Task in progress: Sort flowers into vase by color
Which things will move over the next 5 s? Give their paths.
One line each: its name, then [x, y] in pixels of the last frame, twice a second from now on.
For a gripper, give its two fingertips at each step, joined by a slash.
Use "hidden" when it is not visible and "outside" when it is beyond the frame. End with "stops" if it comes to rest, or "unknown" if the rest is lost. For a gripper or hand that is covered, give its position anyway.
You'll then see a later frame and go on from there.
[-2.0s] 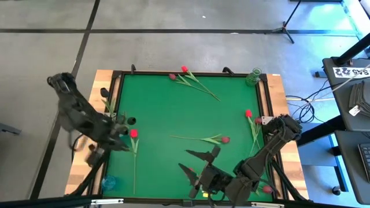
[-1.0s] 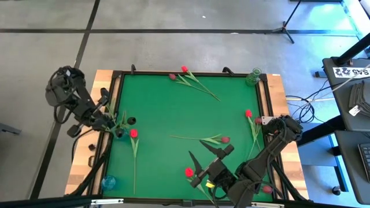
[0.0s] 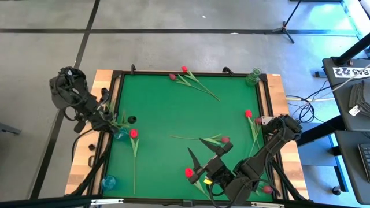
black tulip: [116, 129] [118, 131] [117, 131] [114, 130] [111, 130] [108, 131] stops
robot's left gripper: [112, 124]/[111, 125] [112, 124]/[109, 127] [108, 125]/[105, 129] [106, 127]/[103, 130] [101, 129]/[99, 132] [104, 117]/[101, 119] [110, 104]/[106, 107] [119, 107]/[117, 112] [117, 89]/[117, 94] [121, 94]/[121, 98] [119, 87]/[119, 90]
robot's right gripper: [189, 147]/[199, 138] [188, 147]/[199, 137] [188, 147]/[199, 137] [188, 146]/[199, 136] [188, 146]/[199, 136] [188, 145]/[199, 136] [185, 143]/[195, 134] [168, 127]/[175, 118] [180, 89]/[187, 83] [194, 81]/[201, 78] [196, 84]/[201, 79]

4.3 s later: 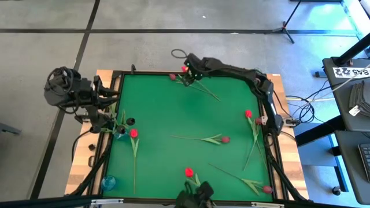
red tulip: [198, 81] [197, 82] [197, 82] [197, 83] [203, 46] [247, 35] [261, 41] [260, 44] [258, 49] [255, 54] [253, 60]
robot's left gripper: [121, 94]/[121, 99] [121, 92]/[120, 96] [117, 81]/[117, 83] [121, 80]/[122, 83] [123, 83]/[124, 87] [123, 82]/[124, 86] [121, 75]/[123, 78] [125, 74]/[126, 76] stops
robot's right gripper: [188, 80]/[195, 76] [196, 83]/[201, 78] [196, 86]/[199, 83] [195, 85]/[195, 84] [205, 50]/[205, 50] [252, 44]/[253, 44] [264, 43]/[264, 43] [261, 44]/[261, 44] [257, 50]/[258, 50] [255, 52]/[256, 52] [252, 58]/[256, 57]

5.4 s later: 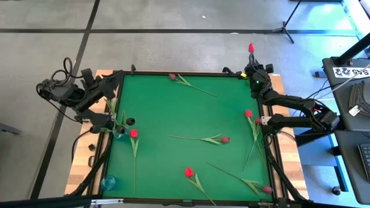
red tulip: [254, 132] [254, 132] [254, 132] [254, 132] [254, 132] [254, 132] [251, 128] [250, 106] [262, 72] [273, 60] [272, 55]
mauve tulip: [254, 139] [254, 139] [254, 139] [254, 139] [254, 139] [254, 139] [254, 138] [248, 134] [240, 129] stops
robot's left gripper: [123, 71]/[125, 72] [123, 71]/[124, 71] [125, 73]/[127, 74] [131, 82]/[131, 85] [135, 87]/[136, 91] [136, 89]/[137, 93] [136, 88]/[136, 93] [137, 90]/[137, 95] [135, 88]/[135, 93] [137, 82]/[137, 87] [144, 80]/[145, 85]
robot's right gripper: [251, 60]/[256, 59] [249, 64]/[258, 61] [247, 69]/[258, 65] [256, 79]/[267, 76] [250, 111]/[260, 109] [245, 120]/[251, 119] [246, 119]/[249, 119] [235, 93]/[236, 93] [279, 57]/[280, 57] [281, 40]/[282, 40] [284, 39]/[284, 40]

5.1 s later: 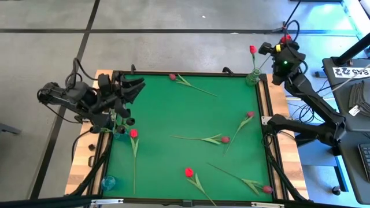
red tulip: [272, 54] [267, 56] [265, 61] [263, 63] [260, 65] [257, 65] stops
robot's left gripper: [143, 79]/[144, 83] [143, 78]/[143, 82] [143, 77]/[144, 82] [145, 81]/[146, 86] [145, 84]/[146, 89] [148, 93]/[149, 98] [150, 94]/[151, 99] [152, 102]/[151, 111] [153, 95]/[153, 102] stops
robot's right gripper: [282, 39]/[282, 40] [275, 43]/[278, 43] [269, 46]/[277, 48] [260, 58]/[267, 60] [262, 47]/[268, 51] [269, 46]/[276, 48] [232, 69]/[237, 65] [208, 113]/[210, 106] [211, 166]/[209, 152] [202, 190]/[197, 177] [199, 185]/[197, 173]

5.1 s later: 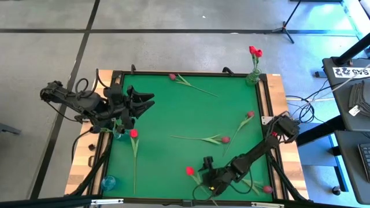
red tulip: [200, 185] [204, 174] [204, 175] [209, 170] [220, 129] [233, 81] [260, 35] [267, 33] [266, 42] [264, 48] [263, 51]
robot's left gripper: [154, 95]/[154, 102] [154, 99]/[154, 106] [154, 99]/[154, 106] [153, 107]/[151, 114] [147, 121]/[145, 130] [149, 126]/[146, 136] [169, 101]/[170, 107] [180, 87]/[181, 93] [179, 81]/[181, 86] stops
robot's right gripper: [201, 181]/[199, 169] [203, 169]/[205, 157] [197, 167]/[200, 157] [197, 160]/[198, 159] [185, 135]/[185, 135] [228, 65]/[228, 65] [263, 13]/[263, 13] [274, 11]/[274, 11] [268, 25]/[268, 25] [266, 29]/[266, 29] [264, 34]/[264, 34]

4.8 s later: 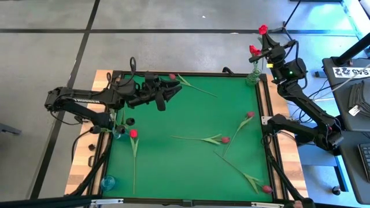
red tulip: [263, 50] [264, 52] [265, 54] [260, 59] [230, 76] [205, 84] [192, 87] [190, 88] [194, 84] [199, 80] [203, 76]
robot's left gripper: [180, 82]/[181, 87] [179, 82]/[181, 86] [178, 79]/[180, 83] [187, 79]/[189, 84] [189, 78]/[191, 83] [192, 85]/[192, 93] [193, 86]/[193, 93] [193, 91]/[193, 91] [191, 95]/[191, 95] [190, 95]/[191, 96] [179, 89]/[180, 94]
robot's right gripper: [264, 32]/[264, 32] [262, 40]/[262, 40] [274, 37]/[274, 37] [262, 44]/[262, 44] [224, 63]/[224, 63] [202, 70]/[202, 70] [190, 73]/[190, 73] [187, 74]/[187, 74] [185, 86]/[185, 80] [185, 83]/[185, 83] [201, 66]/[201, 65]

